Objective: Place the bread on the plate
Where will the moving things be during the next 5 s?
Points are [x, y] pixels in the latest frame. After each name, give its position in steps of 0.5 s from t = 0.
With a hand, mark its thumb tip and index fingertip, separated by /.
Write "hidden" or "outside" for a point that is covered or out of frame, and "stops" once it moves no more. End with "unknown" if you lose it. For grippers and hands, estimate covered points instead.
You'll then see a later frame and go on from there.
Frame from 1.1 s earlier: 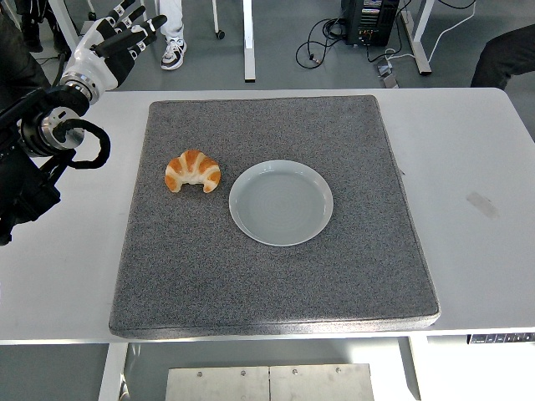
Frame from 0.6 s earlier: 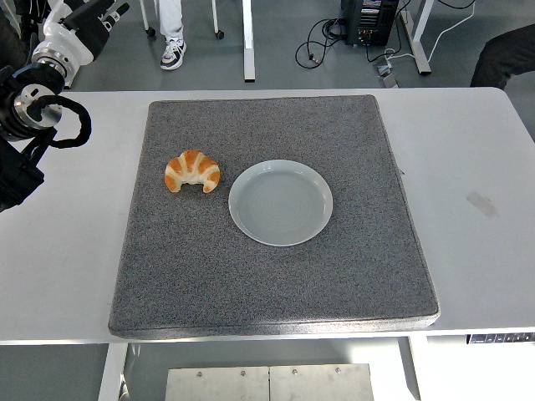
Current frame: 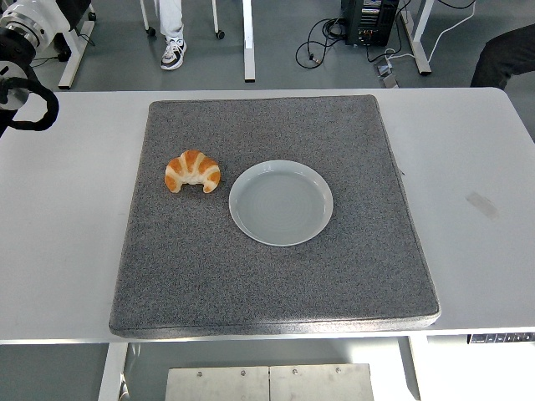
croissant: [192, 170] [192, 170] [192, 170] [192, 170] [192, 170] [192, 170] [193, 159] [196, 138] [183, 43] [260, 57] [291, 81]
white and black robot hand: outside outside [166, 103]/[186, 32] [164, 167]/[197, 111] [168, 191]/[201, 140] [182, 191]/[213, 144] [190, 176]/[216, 138] [198, 149]/[219, 126] [186, 56]/[208, 26] [261, 70]/[286, 42] [292, 95]/[318, 69]

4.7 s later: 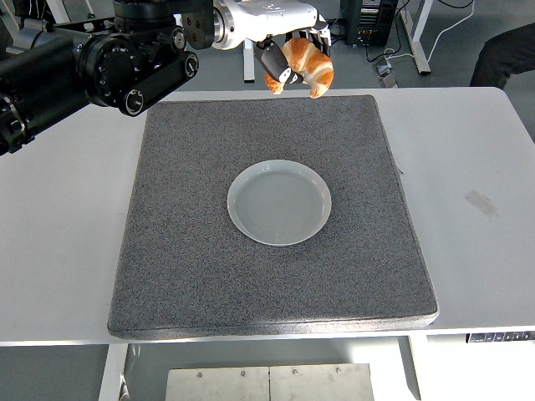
croissant: [300, 66] [284, 92] [275, 133] [274, 179] [272, 192] [268, 196] stops
white and black robot hand: [301, 80]/[329, 53] [286, 105]/[311, 80] [276, 145]/[301, 124] [275, 188]/[301, 171] [272, 201]/[298, 186] [269, 206]/[301, 184] [277, 191]/[330, 143] [298, 163]/[348, 104] [317, 69]/[355, 16] outside outside

